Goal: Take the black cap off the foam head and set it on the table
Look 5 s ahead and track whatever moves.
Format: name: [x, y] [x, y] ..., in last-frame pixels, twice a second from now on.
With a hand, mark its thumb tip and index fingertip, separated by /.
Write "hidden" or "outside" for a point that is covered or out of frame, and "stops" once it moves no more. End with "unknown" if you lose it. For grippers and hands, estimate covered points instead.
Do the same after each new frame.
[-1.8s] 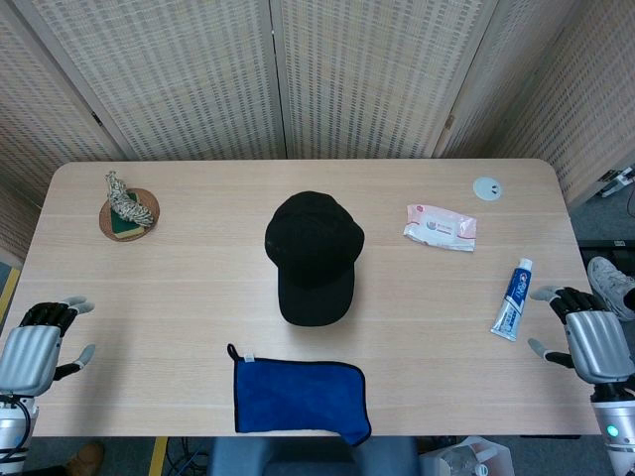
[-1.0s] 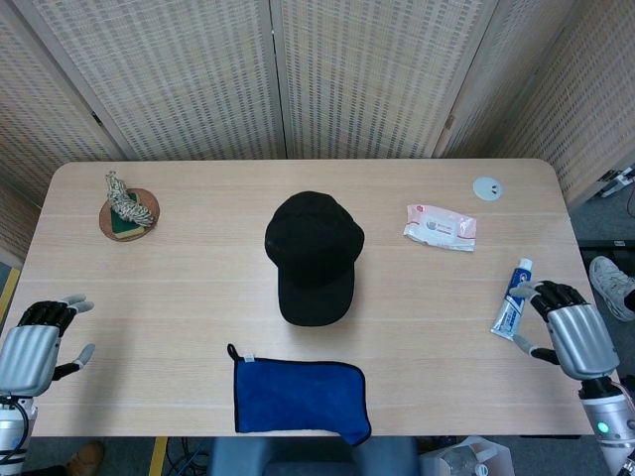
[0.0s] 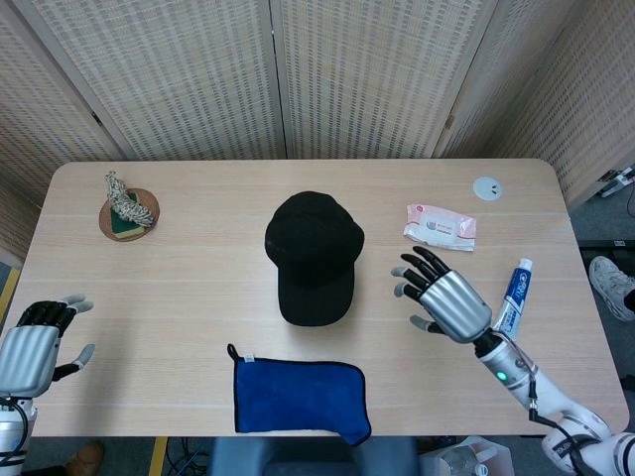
black cap: [315, 256] [315, 256] [315, 256] [315, 256] [313, 255] [313, 255] [316, 254] [316, 248] [314, 242] [315, 229] [330, 195]
right robot hand: [412, 318]/[396, 294] [377, 316]/[363, 297] [346, 313]/[334, 301] [330, 311]/[317, 302] [323, 309]/[314, 307] [322, 308]/[319, 314] [324, 306]/[323, 313] [323, 301]/[322, 305] [320, 293]/[321, 295] [323, 274]/[323, 277] [340, 240]/[337, 242]

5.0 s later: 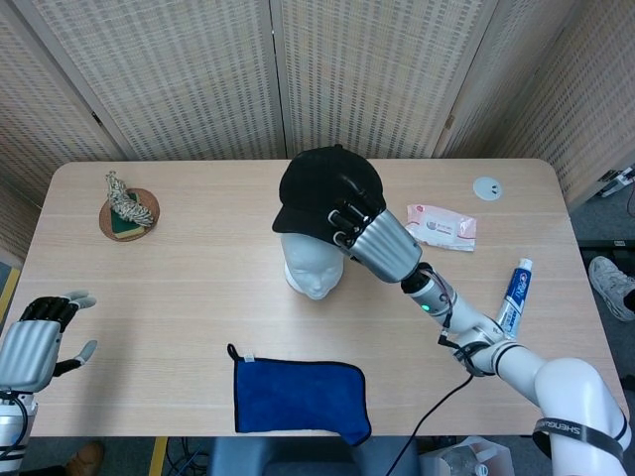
black cap: [330, 195] [360, 172] [389, 208] [404, 242] [404, 265] [415, 268] [415, 248] [401, 243] [405, 255] [412, 258] [416, 258]
left robot hand: [95, 341]/[95, 300] [96, 341]/[97, 300] [99, 342]/[100, 301] [99, 343]/[100, 302] [100, 343]/[101, 302] [105, 342]/[106, 301] [107, 342]/[108, 301] [106, 344]/[107, 303] [106, 345]/[108, 304] stops
right robot hand: [340, 240]/[337, 242] [371, 217]/[368, 219] [395, 249]/[393, 251] [407, 279]/[406, 282] [407, 303]/[406, 306] [411, 306]/[410, 309] [408, 284]/[407, 287] [399, 281]/[397, 283] [406, 291]/[403, 291] [423, 294]/[413, 280] [443, 297]/[418, 252]

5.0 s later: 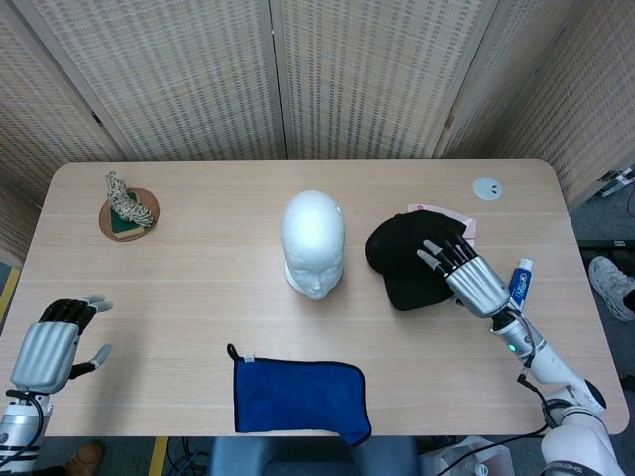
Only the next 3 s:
black cap: [416, 258] [421, 263] [407, 260] [400, 262] [403, 268] stops
right robot hand: [443, 297]/[418, 252] [455, 298]/[435, 246] [443, 297]/[424, 244] [445, 294]/[429, 241] [471, 291]/[460, 237] [511, 299]/[508, 238] [538, 323]/[540, 256]

